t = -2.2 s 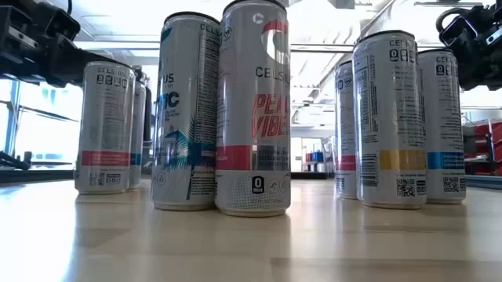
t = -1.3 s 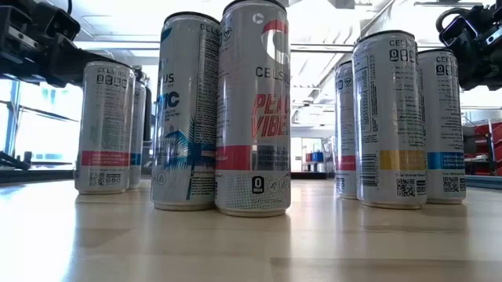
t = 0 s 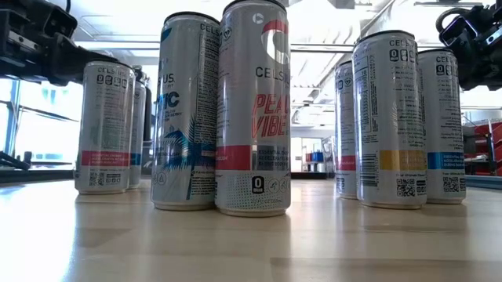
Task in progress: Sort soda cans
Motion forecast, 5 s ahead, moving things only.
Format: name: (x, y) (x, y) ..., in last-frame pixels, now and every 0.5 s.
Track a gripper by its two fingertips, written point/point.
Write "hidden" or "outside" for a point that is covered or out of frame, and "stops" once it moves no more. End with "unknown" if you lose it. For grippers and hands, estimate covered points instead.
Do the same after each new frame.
robot's left gripper: (119, 65)/(119, 65) (121, 45)/(121, 45) (119, 51)/(119, 51) (115, 46)/(115, 46) (117, 44)/(117, 44) (116, 37)/(116, 37) (122, 42)/(122, 42) (124, 43)/(124, 43) (124, 45)/(124, 45) (124, 46)/(124, 46) (127, 50)/(127, 50)
robot's right gripper: (405, 66)/(405, 66) (405, 66)/(405, 66) (405, 66)/(405, 66) (400, 62)/(400, 62) (398, 25)/(397, 28) (390, 16)/(381, 37) (357, 22)/(348, 47) (418, 21)/(399, 48) (438, 42)/(417, 65) (428, 49)/(405, 70) (425, 44)/(401, 69)

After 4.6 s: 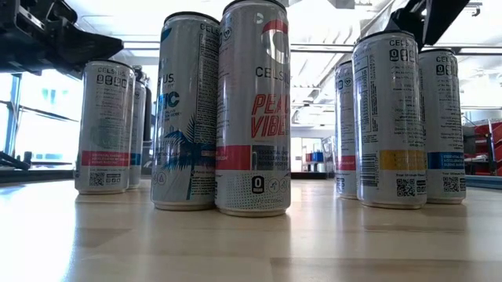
white Celsius can with blue band: (438, 127) (438, 127) (438, 127) (438, 128) (393, 78) hidden hidden (342, 149) stops
robot's right gripper: (425, 46)/(403, 69) (427, 41)/(400, 67) (422, 61)/(392, 80) (438, 88)/(409, 98) (395, 38)/(387, 42) (352, 71)/(358, 71) (344, 124)/(351, 124) (336, 134)/(342, 134) (334, 117)/(344, 116) (333, 50)/(344, 55) outside/(362, 2)

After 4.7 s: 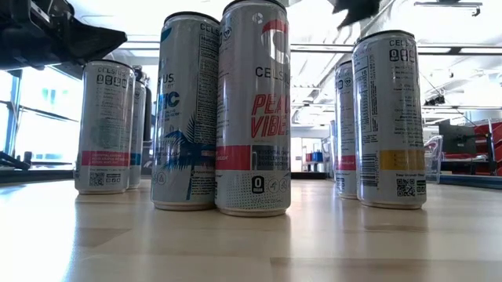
robot's left gripper: (128, 38)/(128, 38) (128, 39)/(128, 39) (131, 43)/(131, 43) (131, 43)/(131, 43) (131, 44)/(131, 44) (131, 50)/(131, 50) stops
robot's right gripper: (331, 11)/(335, 25) outside outside outside outside outside outside (449, 78)/(453, 75) (379, 52)/(391, 48) (356, 93)/(365, 92) (340, 122)/(347, 121)

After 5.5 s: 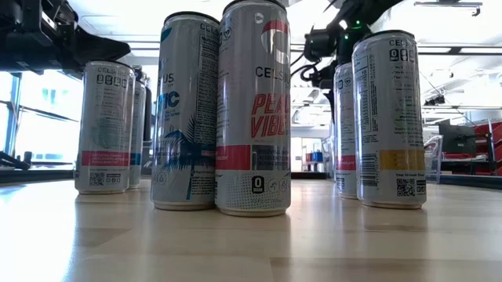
robot's left gripper: (131, 50)/(131, 50) (131, 50)/(131, 50) (131, 50)/(131, 50) (131, 51)/(131, 51) (131, 48)/(131, 48) (127, 19)/(127, 19) (125, 8)/(125, 8) (168, 16)/(168, 16) outside (201, 41)/(203, 27) (198, 92)/(200, 81)
robot's right gripper: (334, 125)/(343, 124) (331, 116)/(340, 115) (330, 59)/(339, 62) outside outside outside outside outside outside outside outside

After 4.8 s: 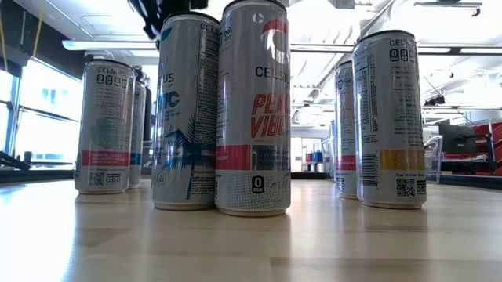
robot's left gripper: (201, 80)/(203, 70) (190, 95)/(188, 86) (194, 86)/(189, 77) (189, 93)/(180, 86) (191, 109)/(183, 104) (219, 83)/(219, 74) (200, 54)/(207, 52) (171, 100)/(182, 99) (174, 130)/(184, 130) (173, 130)/(185, 129) (174, 96)/(185, 93)

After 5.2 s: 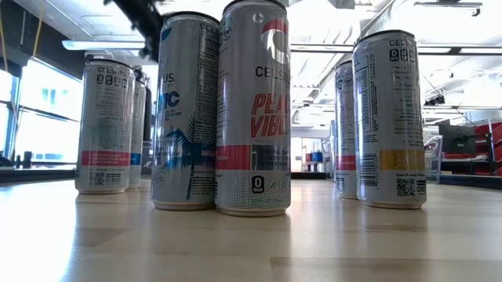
white Celsius can with yellow band: (389, 121) (389, 121) (389, 121) (390, 119) (392, 119) (401, 122) (405, 123) (406, 122) (407, 123) (397, 114) (372, 83)
robot's left gripper: (179, 72)/(189, 68) (219, 14)/(223, 1) (223, 14)/(233, 9) (256, 13)/(260, 9) (258, 13)/(263, 10) (258, 14)/(263, 10) (258, 15)/(262, 11) (258, 15)/(262, 12) (257, 16)/(262, 12) (257, 17)/(262, 13) (245, 24)/(250, 20)
robot's right gripper: outside outside (393, 11)/(389, 50) (360, 39)/(374, 65) (367, 46)/(380, 68) (384, 46)/(394, 64) (394, 38)/(400, 56) (405, 38)/(397, 62) (397, 60)/(390, 75) (405, 80)/(396, 85) (379, 60)/(381, 62)

